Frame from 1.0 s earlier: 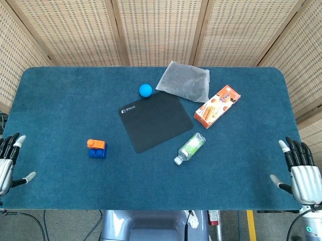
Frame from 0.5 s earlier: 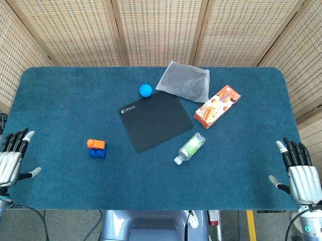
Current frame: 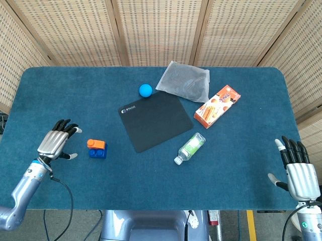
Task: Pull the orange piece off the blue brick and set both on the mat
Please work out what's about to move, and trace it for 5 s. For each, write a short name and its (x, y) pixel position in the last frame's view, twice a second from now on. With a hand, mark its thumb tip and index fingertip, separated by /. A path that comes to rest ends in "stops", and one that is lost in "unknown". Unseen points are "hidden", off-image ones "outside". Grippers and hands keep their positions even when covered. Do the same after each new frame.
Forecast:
orange toy piece: (96, 144) (96, 144) (96, 144) (94, 136) (100, 120) (138, 120) (158, 121) (161, 121) (162, 123) (164, 124) (165, 125)
blue toy brick: (98, 151) (98, 151) (98, 151) (99, 143) (110, 126) (149, 127) (168, 128) (171, 127) (172, 128) stops
left hand: (76, 155)/(81, 131) (88, 152)/(92, 131) (93, 150)/(95, 137) (93, 142)/(92, 131) (99, 127)/(98, 116) (137, 128)/(137, 117) (156, 129)/(156, 119) (159, 129)/(160, 119) (161, 131)/(161, 121) (163, 132)/(162, 122) (164, 133)/(163, 123)
right hand: (268, 174)/(276, 140) (268, 173)/(276, 139) (269, 172)/(277, 138) (268, 172)/(276, 138) (261, 166)/(268, 132) (241, 155)/(245, 118) (212, 146)/(213, 107) (192, 144)/(191, 106) (184, 141)/(182, 108) (179, 142)/(176, 113) (176, 142)/(174, 118)

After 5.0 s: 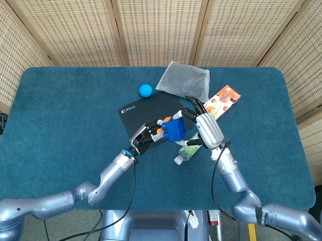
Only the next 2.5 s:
orange toy piece: (165, 125) (157, 122) (127, 114) (119, 110) (132, 104) (134, 102)
blue toy brick: (174, 129) (181, 123) (205, 123) (198, 126) (185, 126) (184, 126)
left hand: (164, 133)/(163, 123) (155, 127)/(152, 116) (126, 119)/(125, 109) (104, 121)/(98, 101) (82, 130)/(70, 95) (61, 143)/(48, 105)
right hand: (176, 142)/(174, 118) (183, 136)/(182, 111) (206, 134)/(205, 111) (209, 137)/(208, 109) (226, 142)/(225, 108) (247, 151)/(251, 116)

